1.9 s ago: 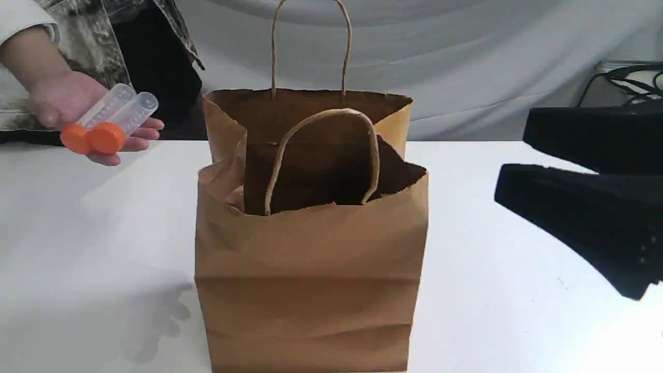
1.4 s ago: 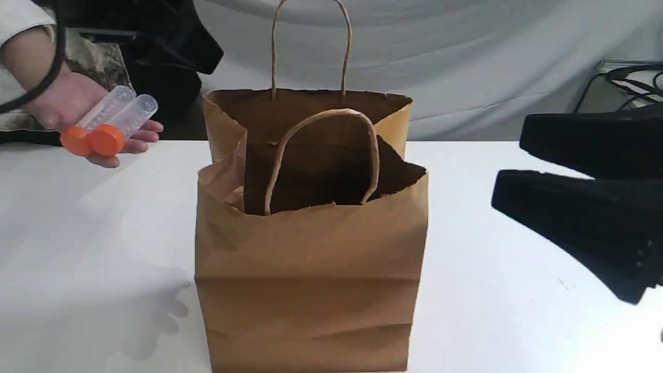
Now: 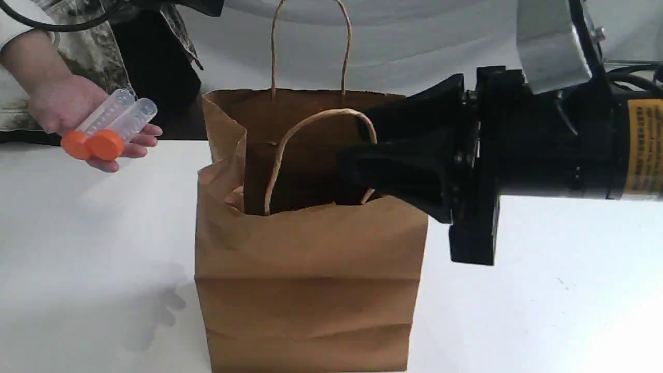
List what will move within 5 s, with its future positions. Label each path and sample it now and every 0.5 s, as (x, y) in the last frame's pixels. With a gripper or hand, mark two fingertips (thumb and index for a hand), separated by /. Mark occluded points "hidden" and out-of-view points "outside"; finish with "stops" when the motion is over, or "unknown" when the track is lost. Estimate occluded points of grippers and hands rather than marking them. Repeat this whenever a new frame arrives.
brown paper bag: (312, 228) (310, 230) (310, 230) (313, 230) (316, 235) (316, 236) (315, 234) (307, 221) (307, 215) stops
left gripper: (220, 9)/(210, 11) (213, 40)/(202, 41) (226, 42)/(177, 50) (248, 66)/(228, 65) (267, 87)/(253, 88) (279, 111)/(264, 111) (270, 118)/(257, 117) (221, 110)/(210, 110) (212, 111)/(200, 113) (205, 112)/(192, 116) (205, 113)/(192, 117)
right gripper: (359, 122)/(340, 165) (358, 184)/(347, 198) (355, 184)/(344, 198) (353, 190)/(341, 204) (348, 196)/(336, 211) (347, 197)/(335, 212) (346, 193)/(334, 209) (340, 166)/(329, 182) (293, 83)/(287, 98) (256, 17)/(254, 31) (257, 18)/(255, 33)

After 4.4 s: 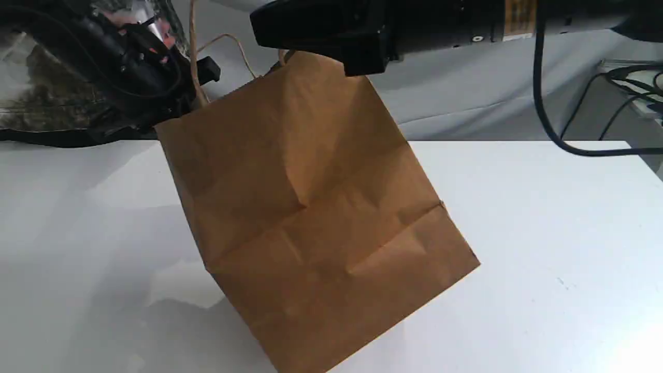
brown paper bag: (308, 210) (308, 212) (300, 212) (273, 207) (264, 205) (259, 211) stops
left gripper: (205, 112)/(192, 116) (205, 113)/(192, 117) (199, 116)/(185, 119) (186, 97)/(173, 97) (194, 85)/(183, 83) (220, 84)/(189, 86) (217, 61)/(170, 62) outside outside outside outside
right gripper: (256, 17)/(254, 31) (257, 18)/(254, 32) (254, 21)/(252, 36) (259, 41)/(256, 57) (298, 122)/(291, 139) (333, 150)/(308, 192) (336, 117)/(305, 180) outside outside outside outside
hand on the left: outside outside outside (82, 144)/(85, 162) (84, 143)/(88, 160) (84, 144)/(89, 161) (83, 146)/(88, 162) (81, 147)/(87, 163) (79, 149)/(85, 163) (70, 148)/(74, 164) (55, 150)/(60, 165)

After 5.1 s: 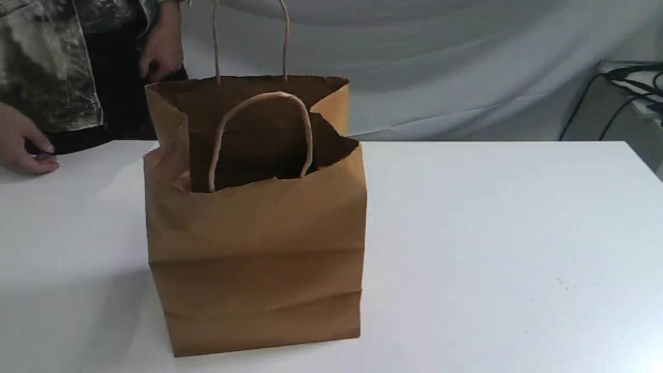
hand on the left: (52, 150)/(57, 165) (35, 145)/(35, 156) (18, 140)/(14, 148) (16, 141)/(10, 145) (26, 127)/(19, 138) (39, 103)/(35, 116) (40, 91)/(39, 106) (26, 100)/(25, 115) outside outside outside
hand on the right: (143, 75)/(151, 81) (172, 59)/(179, 70) (201, 44)/(206, 60) outside (211, 73)/(222, 82) (230, 71)/(239, 79) (246, 75)/(257, 79) (224, 75)/(236, 80) (201, 77)/(214, 82) (192, 77)/(205, 83) outside

